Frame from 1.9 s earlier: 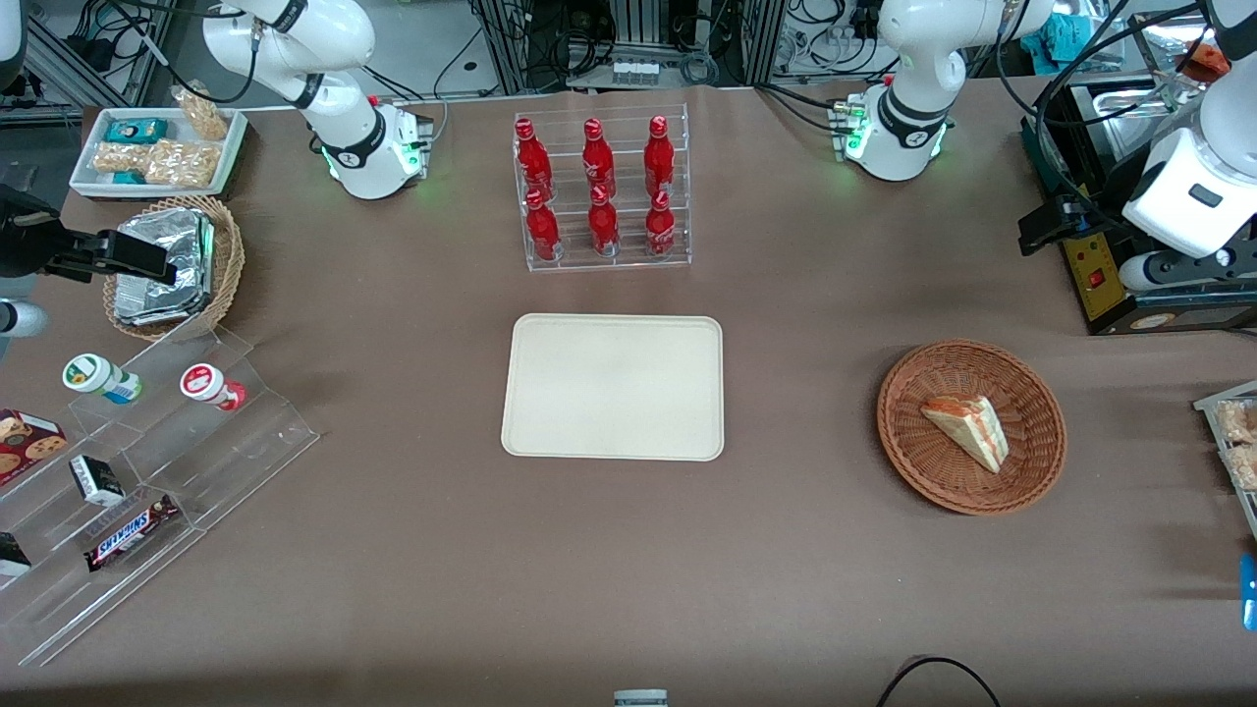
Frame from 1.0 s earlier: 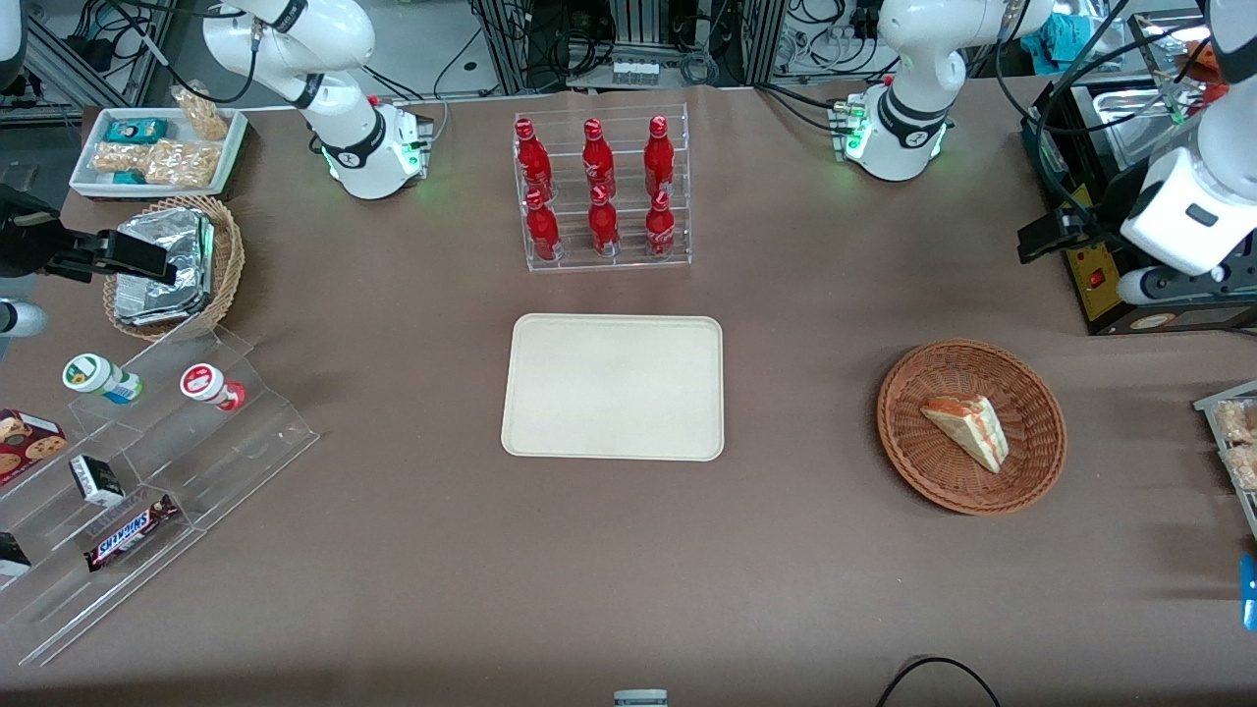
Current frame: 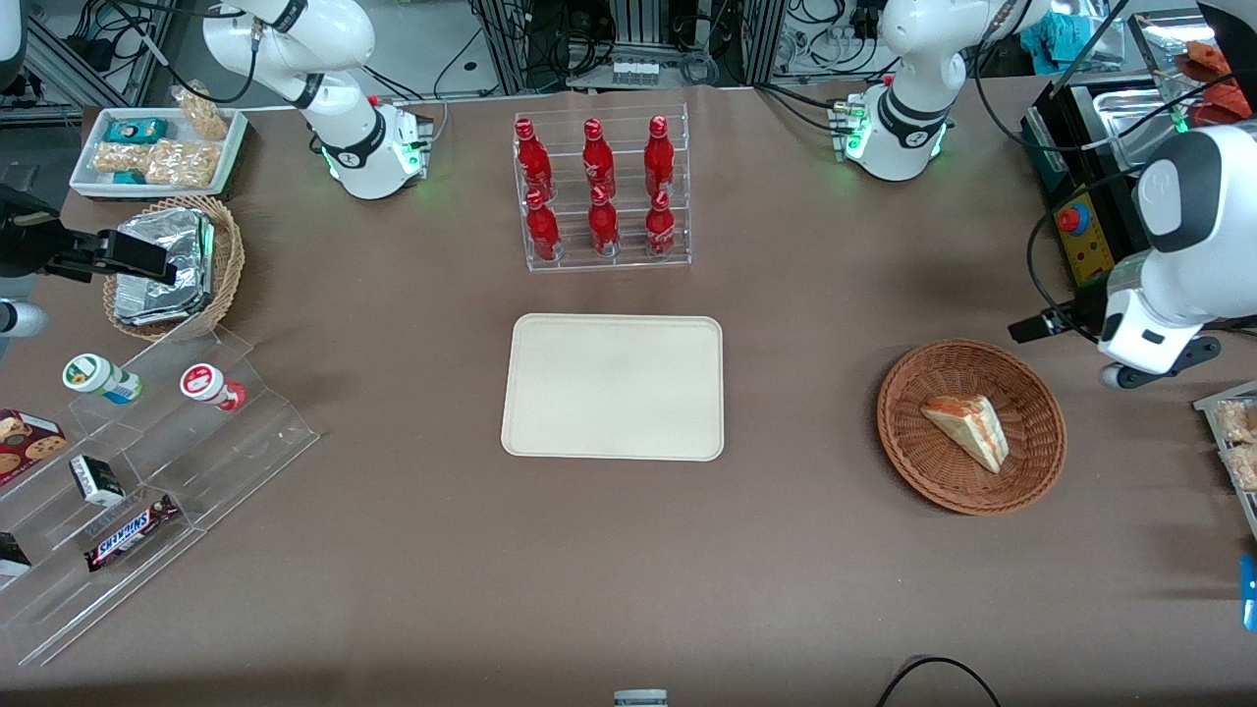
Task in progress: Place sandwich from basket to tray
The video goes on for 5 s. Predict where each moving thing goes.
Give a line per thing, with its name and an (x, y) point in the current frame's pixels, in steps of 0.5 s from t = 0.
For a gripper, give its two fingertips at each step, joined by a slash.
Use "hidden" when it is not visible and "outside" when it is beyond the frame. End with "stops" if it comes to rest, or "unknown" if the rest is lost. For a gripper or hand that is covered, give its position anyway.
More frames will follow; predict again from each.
triangular sandwich: (968, 428) (968, 428) (968, 428) (968, 428) (968, 428) (970, 429) (960, 430) (849, 390) (749, 384) (698, 390) (647, 397)
gripper: (1015, 332)/(1070, 311) (996, 383)/(1040, 358) (985, 407)/(1024, 378) (952, 417)/(989, 385) (952, 416)/(986, 385) (958, 411)/(973, 397) (963, 410)/(969, 405) (848, 361)/(857, 358) (724, 334)/(733, 332) (670, 350)/(679, 348) (633, 351)/(640, 351)

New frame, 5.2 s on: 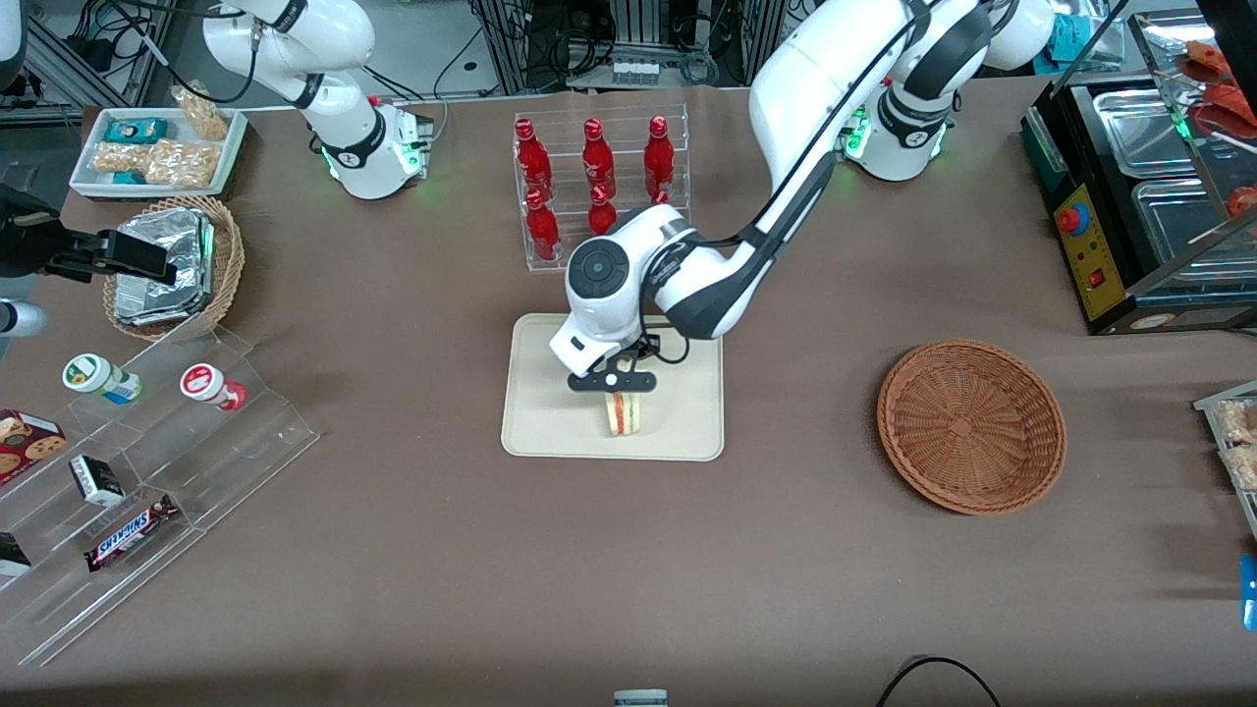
gripper: (619, 361)/(626, 361) (605, 362)/(612, 362) (596, 362)/(621, 362) (588, 360)/(640, 357) (679, 343)/(738, 324) (862, 343)/(935, 332) (995, 338)/(1072, 324) (1017, 299)/(1096, 283) (1014, 293)/(1093, 278) (1020, 281)/(1098, 266) (1022, 282)/(1100, 266)

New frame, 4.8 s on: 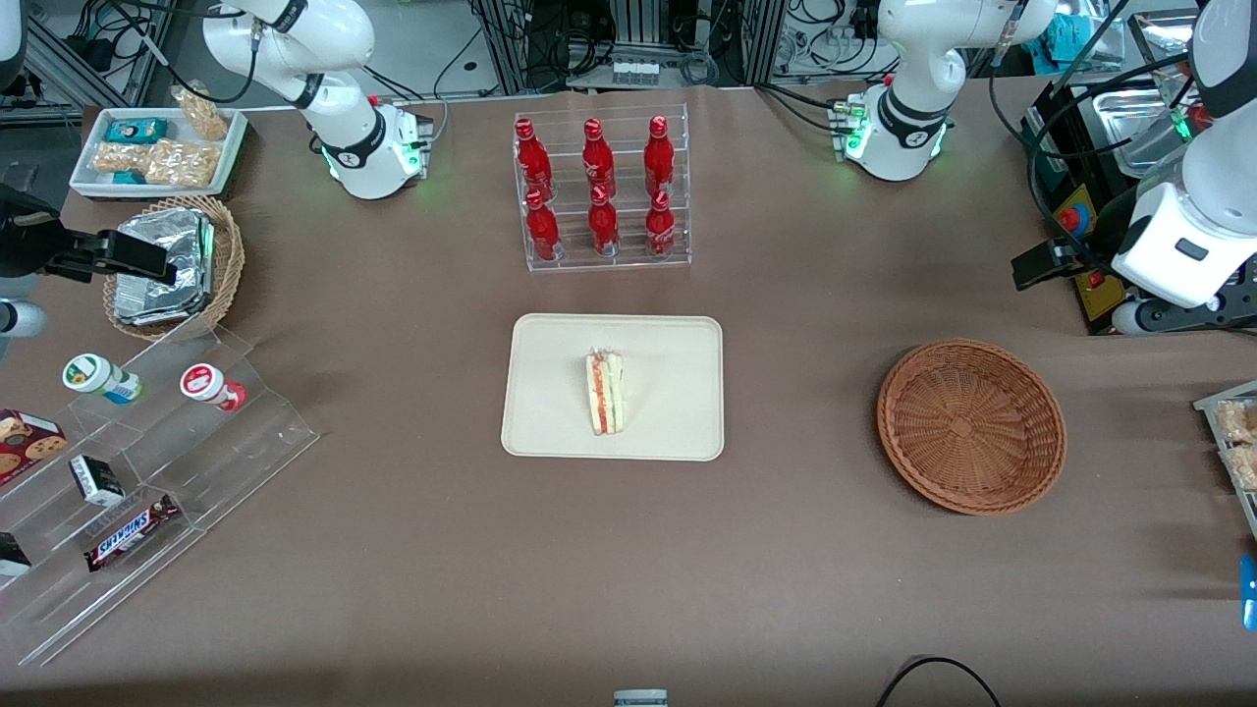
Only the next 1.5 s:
gripper: (1021, 282)/(1099, 267) (1031, 265)/(1111, 249) (1041, 243)/(1124, 226) (1042, 242)/(1125, 225)

